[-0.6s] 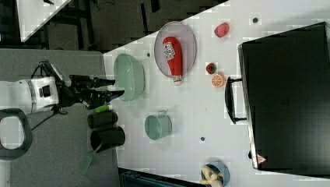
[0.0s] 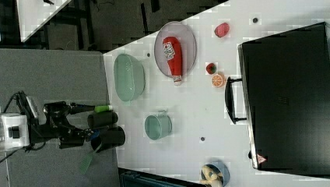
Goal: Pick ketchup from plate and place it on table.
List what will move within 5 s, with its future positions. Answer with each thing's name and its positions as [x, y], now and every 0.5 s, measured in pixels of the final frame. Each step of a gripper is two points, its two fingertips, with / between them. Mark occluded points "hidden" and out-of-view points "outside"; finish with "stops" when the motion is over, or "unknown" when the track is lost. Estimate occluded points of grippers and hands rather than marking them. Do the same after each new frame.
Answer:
red plush ketchup bottle: [173, 58] [173, 58] [173, 58] [172, 57] [172, 56] [171, 54] [166, 53] [159, 51] [150, 57] [140, 69] [152, 80]
black robot gripper: [95, 108]/[98, 133] [125, 99]/[130, 113] [156, 89]/[161, 93] [167, 80]/[172, 81] [171, 70]/[177, 71] [176, 61]/[183, 61] [171, 58]/[178, 58] [163, 58]/[169, 57] [153, 64]/[160, 64] [141, 78]/[151, 79] [151, 89]/[160, 90]

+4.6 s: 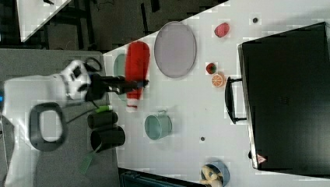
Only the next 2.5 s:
red plush ketchup bottle: [137, 73] [158, 83] [179, 92] [200, 102] stops
black robot gripper: [138, 82]/[148, 83] [156, 92]/[165, 94] [174, 102]/[182, 104] [192, 112]/[198, 115] [170, 100]/[181, 110] [152, 90]/[166, 104]

